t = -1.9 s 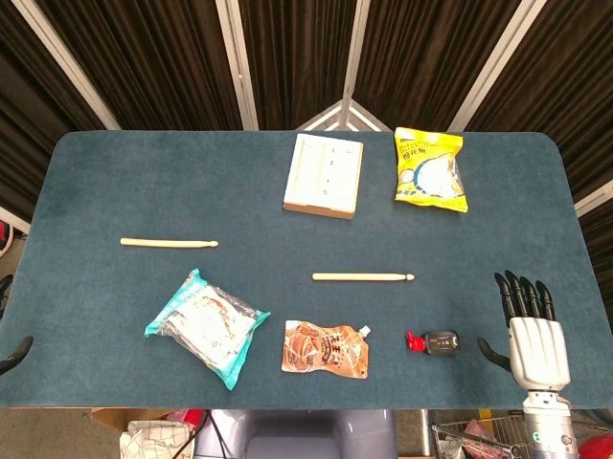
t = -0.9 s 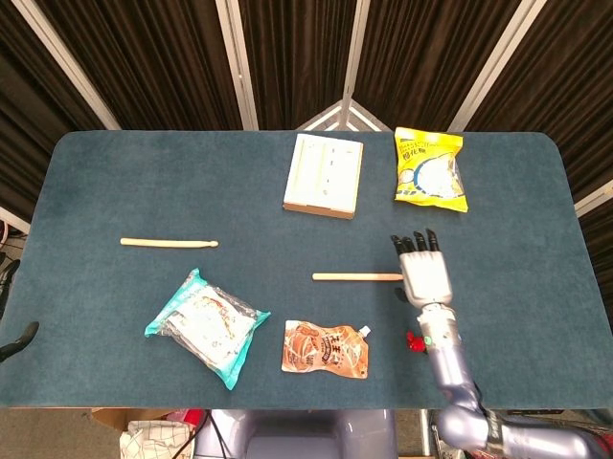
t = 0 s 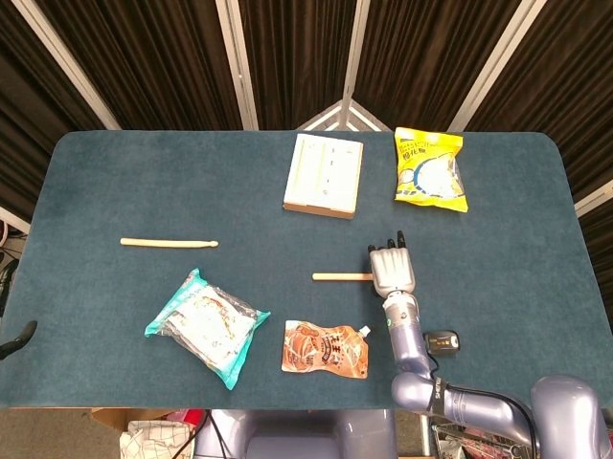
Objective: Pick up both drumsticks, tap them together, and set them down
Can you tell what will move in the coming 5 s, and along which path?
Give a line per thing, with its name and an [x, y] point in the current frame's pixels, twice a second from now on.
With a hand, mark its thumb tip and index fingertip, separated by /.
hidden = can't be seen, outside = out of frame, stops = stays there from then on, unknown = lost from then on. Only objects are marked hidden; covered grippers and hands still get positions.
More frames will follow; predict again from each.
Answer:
wooden drumstick: [363, 276] [363, 276] [363, 276] [363, 277] [362, 277] [360, 277] [354, 273] [359, 252] [373, 224] [379, 213] [386, 211]
left robot hand: [35, 321]/[17, 260] [39, 320]/[23, 258] [40, 319]/[25, 258] [42, 319]/[27, 257] [42, 319]/[28, 257] [41, 319]/[26, 257] [41, 313]/[26, 251] [51, 292]/[45, 234] [82, 261]/[85, 213] [118, 247]/[122, 212] [134, 250]/[137, 224]
right robot hand: [375, 281]/[370, 247] [374, 281]/[370, 253] [369, 282]/[366, 258] [366, 282]/[363, 262] [365, 282]/[362, 266] [362, 282]/[360, 268] [358, 279]/[355, 265] [363, 260]/[364, 246] [375, 233]/[381, 221] [380, 222]/[387, 210] [388, 219]/[394, 208]

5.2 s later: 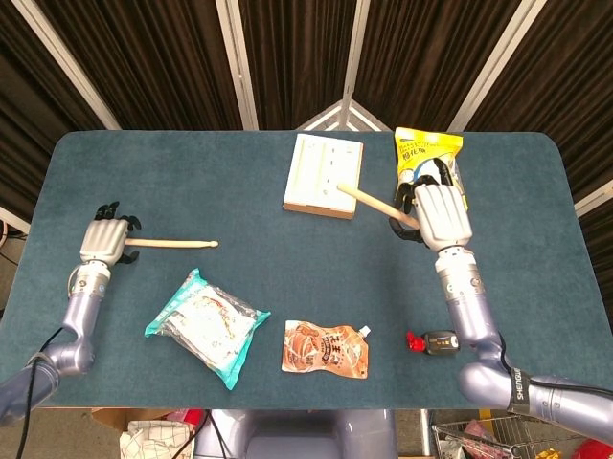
wooden drumstick: [170, 243] [170, 243] [170, 246] [171, 247] [169, 250] [163, 237] [179, 229] [209, 235] [228, 227] [248, 222] [260, 215]
wooden drumstick: [389, 210] [397, 209] [399, 210] [401, 210] [401, 211] [400, 209] [384, 206] [351, 186] [327, 176] [321, 183] [315, 189]
left robot hand: [137, 252]/[140, 228] [157, 252]/[158, 237] [157, 253]/[158, 242] [158, 254]/[159, 244] [155, 255]/[156, 245] [148, 244]/[149, 233] [167, 235]/[166, 223] [204, 241]/[201, 230] [224, 235]/[220, 224] [241, 232]/[236, 221] [251, 227]/[245, 217]
right robot hand: [391, 219]/[397, 208] [398, 218]/[405, 207] [401, 219]/[408, 208] [402, 219]/[409, 208] [403, 220]/[410, 208] [402, 219]/[409, 207] [387, 214]/[394, 203] [354, 196]/[360, 184] [333, 188]/[338, 174] [327, 194]/[332, 180] [323, 199]/[326, 185]

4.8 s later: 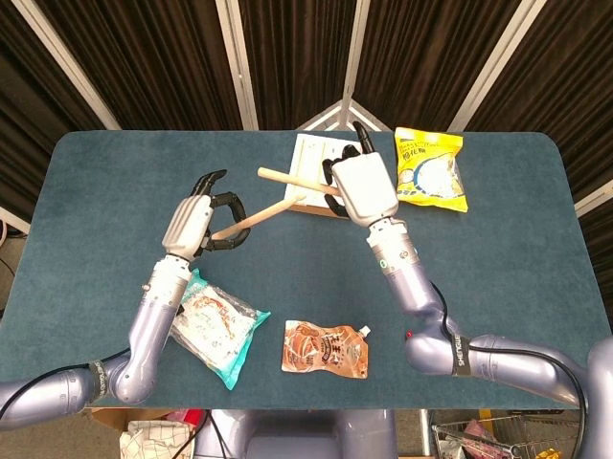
wooden drumstick: [256, 219] [267, 208] [267, 211] [262, 211] [236, 218] [151, 217] [138, 225] [152, 232] [163, 237] stops
wooden drumstick: [319, 186] [310, 192] [305, 196] [301, 198] [328, 193] [351, 208] [351, 230] [346, 247] [341, 252] [342, 246] [342, 252]
left robot hand: [248, 229]/[242, 219] [256, 223]/[249, 213] [260, 223]/[253, 214] [256, 221]/[250, 213] [226, 229]/[220, 218] [138, 227]/[134, 214] [124, 233]/[123, 220] [137, 239]/[138, 226] [147, 248]/[151, 229] [133, 244]/[143, 198] [115, 283]/[112, 224]
right robot hand: [326, 197]/[329, 183] [319, 203]/[321, 187] [313, 207]/[313, 191] [311, 209]/[312, 194] [336, 204]/[340, 190] [357, 218]/[361, 205] [356, 238]/[357, 225] [351, 253]/[348, 239] [347, 259]/[340, 240] [348, 259]/[337, 218] [379, 260]/[377, 206]

